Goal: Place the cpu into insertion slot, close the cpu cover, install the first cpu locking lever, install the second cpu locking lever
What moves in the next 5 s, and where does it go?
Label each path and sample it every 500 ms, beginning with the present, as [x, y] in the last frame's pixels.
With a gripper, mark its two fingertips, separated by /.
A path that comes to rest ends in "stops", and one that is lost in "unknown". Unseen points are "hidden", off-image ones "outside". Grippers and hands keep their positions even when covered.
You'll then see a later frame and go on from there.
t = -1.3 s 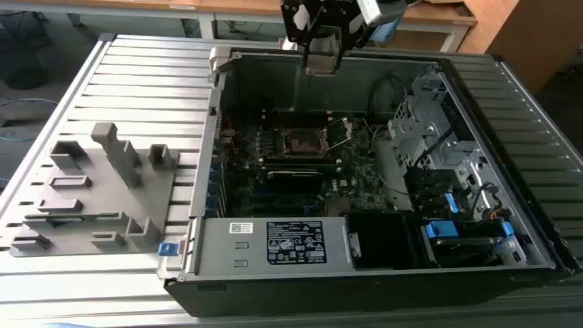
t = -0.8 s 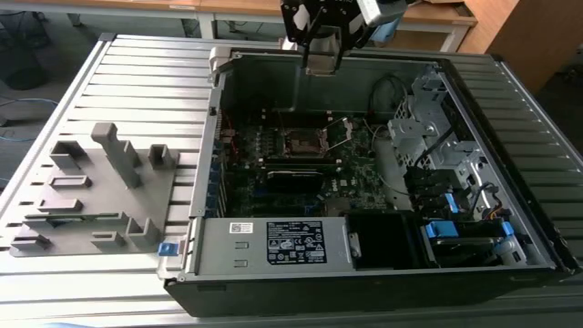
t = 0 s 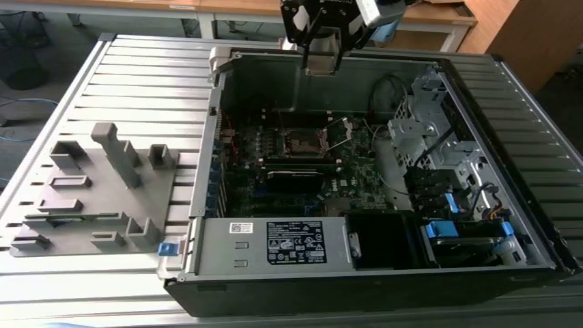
silver CPU chip: [321, 65] [321, 65] [321, 65] [321, 65] [321, 66] [320, 67] [320, 69] [320, 73] [320, 75] stops
gripper: [333, 69]/[307, 68] [333, 69]/[307, 68] [333, 69]/[307, 68] [333, 70]/[307, 69] [333, 70]/[307, 69] [333, 70]/[307, 69] [333, 74]/[307, 73] [332, 76]/[307, 75] [332, 79]/[307, 78] stops

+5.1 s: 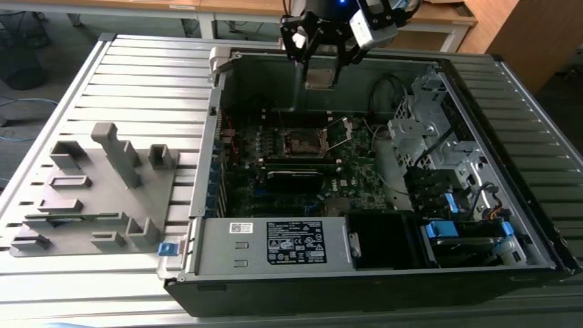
silver CPU chip: [320, 79] [319, 82] [319, 84] [319, 87] [318, 89] [318, 91] [317, 93] stops
gripper: [332, 81]/[307, 81] [332, 84]/[307, 83] [332, 86]/[307, 86] [331, 89]/[306, 89] [331, 92]/[306, 91] [330, 93]/[306, 92] [330, 94]/[306, 94] stops

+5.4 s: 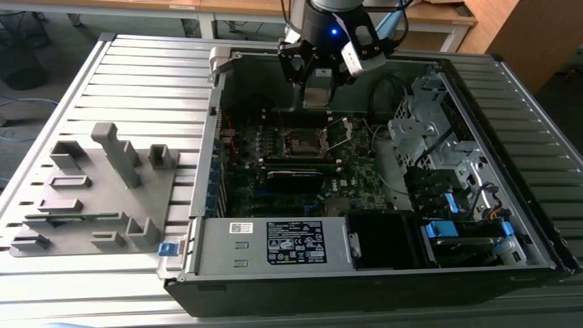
silver CPU chip: [316, 97] [316, 98] [316, 99] [315, 99] [314, 100] [314, 101] [313, 102] [312, 104] [310, 106] stops
gripper: [329, 98]/[305, 98] [329, 99]/[305, 99] [329, 99]/[305, 99] [329, 100]/[305, 100] [329, 100]/[305, 100] [329, 101]/[305, 101] [328, 103]/[304, 103] [325, 105]/[302, 105] [323, 107]/[300, 107] stops

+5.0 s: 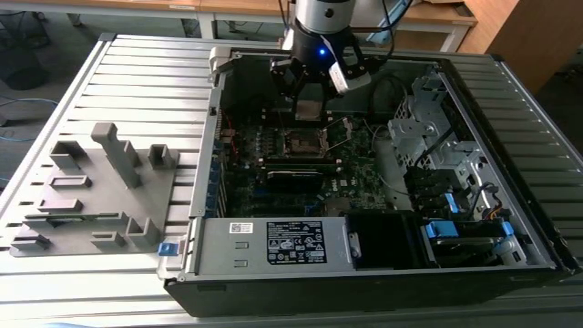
gripper: [321, 110]/[298, 110] [320, 113]/[297, 113] [319, 116]/[297, 116] [319, 116]/[297, 116] [319, 117]/[297, 117] [320, 118]/[297, 117] [321, 119]/[298, 117] [321, 121]/[299, 116] stops

